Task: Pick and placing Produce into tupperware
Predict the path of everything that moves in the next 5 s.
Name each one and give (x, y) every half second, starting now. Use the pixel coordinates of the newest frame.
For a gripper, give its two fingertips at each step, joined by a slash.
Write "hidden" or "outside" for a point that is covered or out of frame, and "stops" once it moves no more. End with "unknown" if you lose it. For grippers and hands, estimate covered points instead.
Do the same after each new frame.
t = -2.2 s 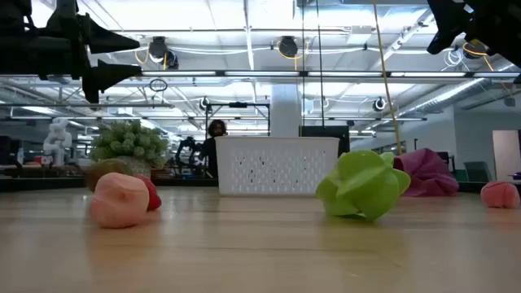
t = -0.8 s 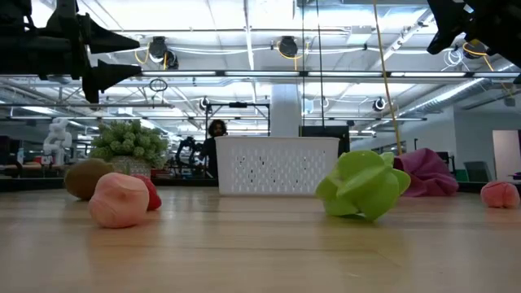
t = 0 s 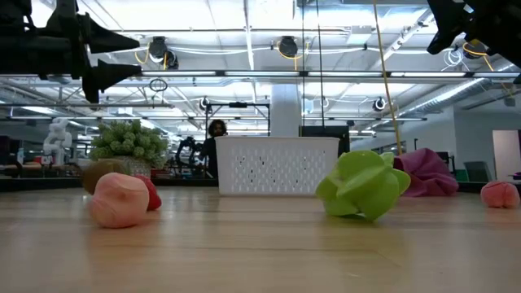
brown kiwi: (106, 178) (92, 179) (104, 178) (96, 179) (100, 179) (94, 179) (92, 179) (91, 179) (96, 179) (101, 179) (102, 179)
robot's left gripper: (141, 64)/(139, 40) (141, 64)/(139, 39) (144, 59)/(144, 35) (178, 21)/(191, 11) (154, 74)/(171, 70) (101, 73)/(133, 68) (88, 87)/(130, 79) (110, 91)/(148, 81) (82, 122)/(122, 122) (92, 123)/(129, 124) (62, 140)/(115, 143)
robot's right gripper: outside/(422, 4) outside/(422, 3) outside outside outside outside outside outside outside outside outside

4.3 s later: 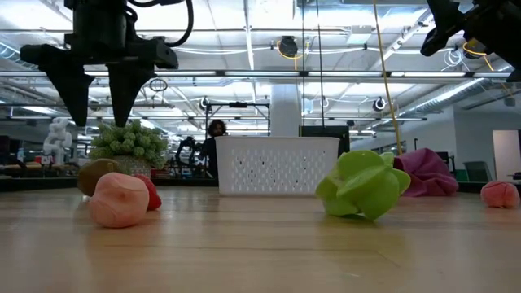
brown kiwi: (100, 179) (101, 179) (103, 179) (94, 179) (105, 178) (112, 178) (113, 178) (118, 177) (121, 177) (123, 177) (126, 177)
robot's left gripper: (85, 123)/(124, 124) (84, 127)/(126, 128) (81, 148)/(144, 142) (80, 148)/(147, 142) (86, 150)/(152, 143) (73, 166)/(140, 167) (87, 166)/(146, 168) (95, 169)/(152, 169) (99, 183)/(152, 184) stops

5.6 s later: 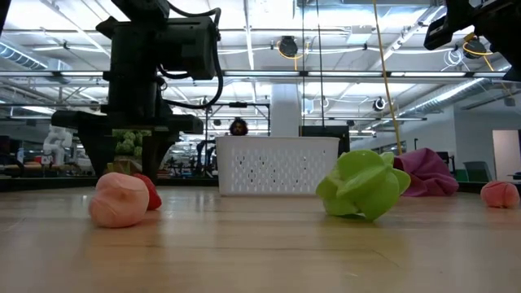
brown kiwi: (125, 177) (128, 156) (197, 84) (253, 74) (257, 114) (255, 134) (257, 146) (255, 151) (256, 149) (258, 144) (260, 139)
robot's left gripper: (111, 185)/(148, 187) (117, 164)/(159, 160) (194, 92)/(227, 74) (253, 86)/(276, 69) (256, 129)/(279, 115) (244, 134)/(268, 125) (249, 153)/(274, 144) (248, 159)/(273, 151) (249, 158)/(274, 150) (258, 156)/(282, 145) (257, 145)/(281, 135)

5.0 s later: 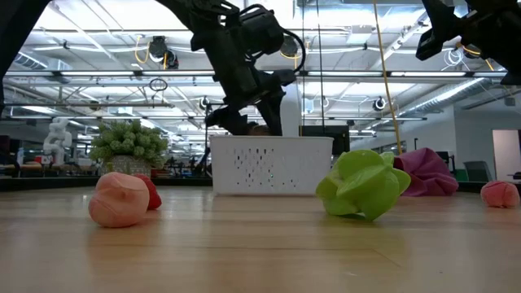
brown kiwi: (260, 139) (253, 140) (250, 140) (251, 139) (248, 138) (244, 137) (239, 137) (238, 138) (238, 140) (240, 146) (243, 158)
robot's left gripper: (257, 145)/(281, 135) (248, 148)/(271, 138) (249, 148)/(272, 137) (251, 145)/(275, 133) (249, 139)/(271, 130) (249, 139)/(271, 130) (237, 143)/(260, 135) (236, 144)/(259, 137) (235, 144)/(258, 138) (237, 151)/(261, 145) (243, 164)/(267, 158)

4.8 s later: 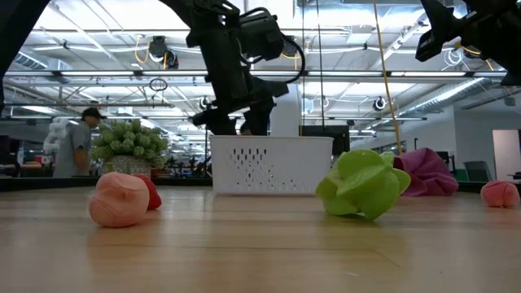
brown kiwi: (242, 153) (244, 164) (247, 166) (260, 173) (270, 174) stops
robot's left gripper: (242, 154)/(265, 148) (243, 165)/(267, 159) (244, 165)/(268, 159) (248, 164)/(278, 155) (269, 127)/(299, 111) (228, 68)/(258, 46) (173, 81)/(208, 67) (145, 137)/(174, 132) (150, 160)/(178, 156) (131, 182)/(155, 186) (131, 198)/(156, 202)

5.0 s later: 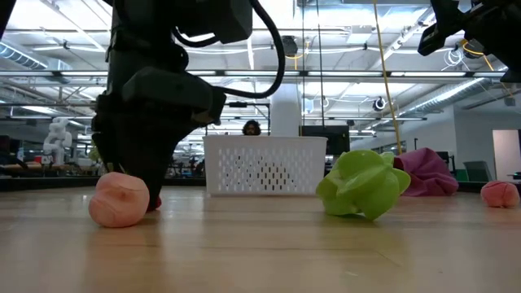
red strawberry: (141, 191) (141, 191) (141, 191) (153, 171) (183, 122) (209, 90) (222, 124) (235, 158) (238, 170) stops
robot's left gripper: (131, 198)/(156, 202) (135, 198)/(153, 201) (141, 198)/(154, 200) (143, 195)/(155, 197) (170, 139)/(186, 131) (228, 84)/(241, 74) (239, 116)/(251, 109) (242, 153)/(253, 149) (236, 162)/(247, 160) stops

